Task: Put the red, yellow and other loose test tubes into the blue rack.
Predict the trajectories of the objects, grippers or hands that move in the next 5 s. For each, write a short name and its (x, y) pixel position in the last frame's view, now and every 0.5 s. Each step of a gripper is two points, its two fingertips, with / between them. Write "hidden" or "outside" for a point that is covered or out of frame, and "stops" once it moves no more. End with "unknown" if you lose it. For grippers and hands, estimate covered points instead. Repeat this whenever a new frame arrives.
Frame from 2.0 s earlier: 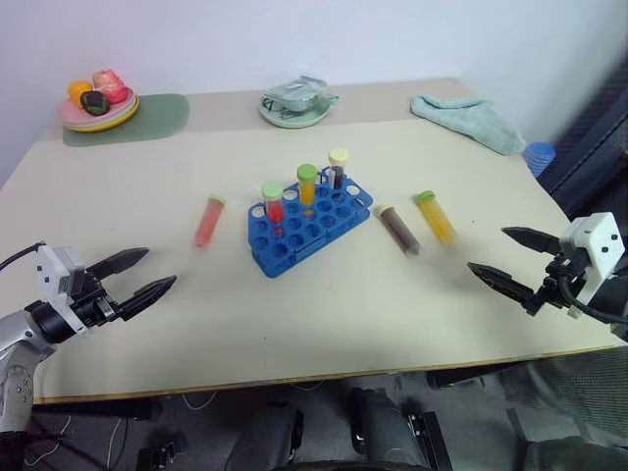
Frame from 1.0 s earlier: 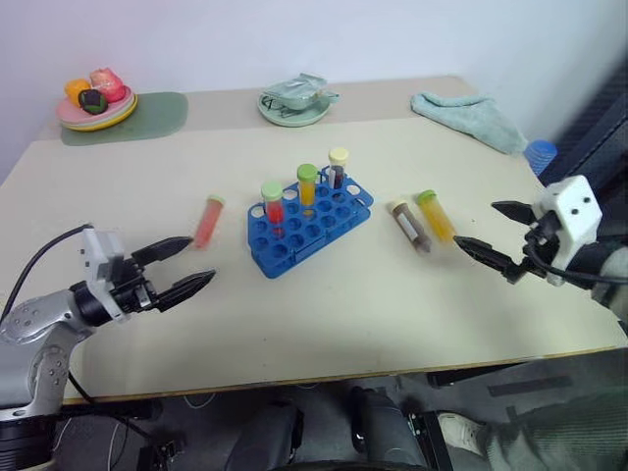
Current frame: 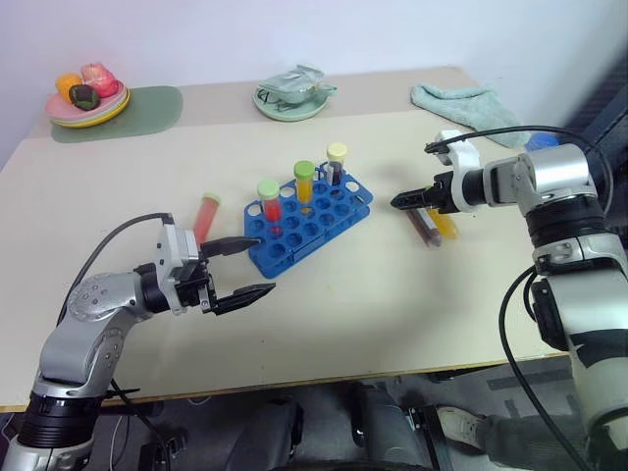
brown test tube with cream cap: (422, 222) (408, 223) (405, 219) (401, 216) (382, 206) (352, 167) (342, 160) (338, 165) (338, 171) (339, 173) (340, 177)
red test tube with light green cap: (205, 220) (203, 220) (197, 221) (196, 222) (197, 222) (194, 223) (191, 224) stops
left gripper: (261, 240)/(277, 285) (260, 244)/(276, 287) (260, 244)/(277, 287) (259, 243)/(277, 286) (258, 242)/(275, 285) (254, 237)/(271, 279) (248, 236)/(266, 278) (244, 238)/(262, 280) (239, 239)/(258, 281) (237, 236)/(256, 280) (243, 234)/(263, 278)
right gripper: (412, 196)/(391, 203) (418, 199)/(390, 210) (412, 202)/(388, 213) (400, 203)/(388, 212) (375, 189)/(366, 203) (357, 147)/(339, 158) (354, 141)/(333, 147) (351, 149)/(331, 153) (349, 155)/(331, 159) (351, 158)/(332, 161) (365, 162)/(345, 167)

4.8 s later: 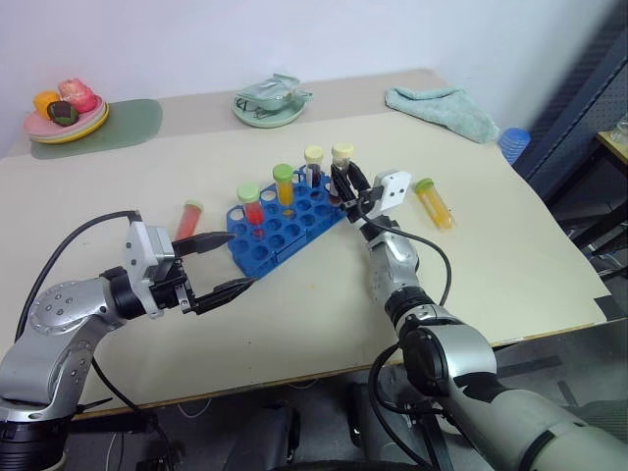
brown test tube with cream cap: (339, 176) (341, 179) (343, 183) (348, 186) (347, 186) (346, 186) (348, 186) (348, 186) (344, 186) stops
yellow test tube with green cap: (435, 204) (436, 204) (438, 205) (443, 206) (439, 206) (436, 205) (433, 207) (395, 200) (380, 191) (363, 143) (338, 138)
left gripper: (237, 235)/(256, 279) (254, 233)/(272, 276) (271, 231)/(288, 273) (285, 230)/(301, 271) (280, 235)/(299, 275) (275, 239)/(296, 280) (274, 242)/(296, 283) (275, 237)/(296, 278) (275, 236)/(295, 277) (274, 236)/(294, 277) (257, 234)/(281, 272)
right gripper: (349, 161)/(331, 165) (389, 163)/(366, 170) (429, 166)/(402, 176) (458, 172)/(429, 183) (452, 183)/(424, 197) (446, 193)/(419, 212) (433, 197)/(420, 206) (395, 190)/(382, 200) (379, 179)/(367, 190) (367, 131)/(350, 140) (345, 125)/(324, 133)

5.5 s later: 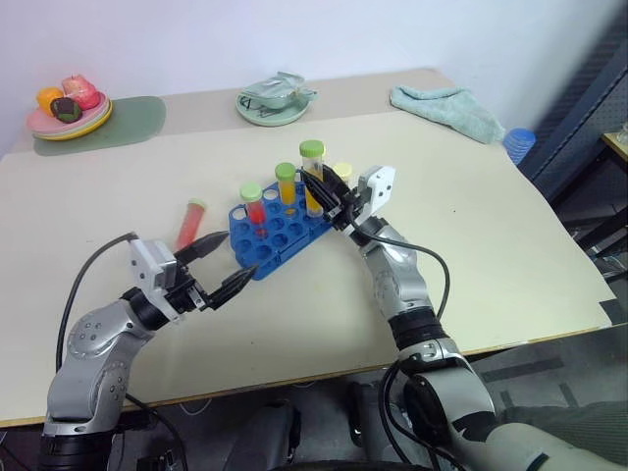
brown test tube with cream cap: (341, 186) (338, 187) (334, 187) (333, 187) (332, 187) (333, 187) (334, 185) (339, 185) (345, 184) (347, 184) (354, 185)
yellow test tube with green cap: (313, 178) (313, 182) (307, 188) (302, 192) (301, 191) (302, 198) (305, 208) (310, 207) (315, 205) (316, 203) (323, 204)
red test tube with light green cap: (189, 226) (187, 227) (184, 228) (184, 229) (183, 229) (183, 229) (185, 229) (190, 226) (192, 223) (190, 223) (204, 220)
left gripper: (230, 233)/(259, 265) (218, 233)/(249, 264) (214, 235)/(245, 266) (210, 235)/(241, 267) (213, 240)/(243, 272) (197, 230)/(230, 253) (177, 218)/(214, 229) (184, 193)/(197, 200) (198, 195)/(209, 215) (197, 204)/(207, 215) (205, 203)/(221, 215)
right gripper: (321, 164)/(300, 171) (322, 169)/(302, 176) (316, 176)/(297, 182) (311, 182)/(291, 186) (309, 180)/(290, 184) (317, 178)/(292, 194) (326, 177)/(295, 206) (389, 200)/(370, 240) (399, 181)/(385, 226) (397, 180)/(385, 225) (392, 203)/(374, 245)

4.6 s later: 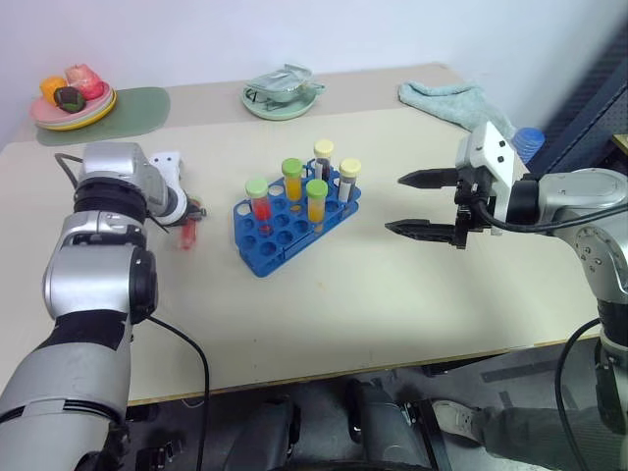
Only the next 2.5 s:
red test tube with light green cap: (189, 223) (207, 219) (263, 207) (290, 209) (299, 210) (291, 211)
left gripper: (196, 205)/(205, 214) (207, 203)/(226, 215) (259, 190)/(278, 199) (286, 193)/(305, 202) (295, 196)/(314, 206) (285, 199)/(316, 212)
right gripper: (397, 181)/(385, 226) (390, 209)/(372, 250) (400, 214)/(374, 251) (409, 210)/(378, 246) stops

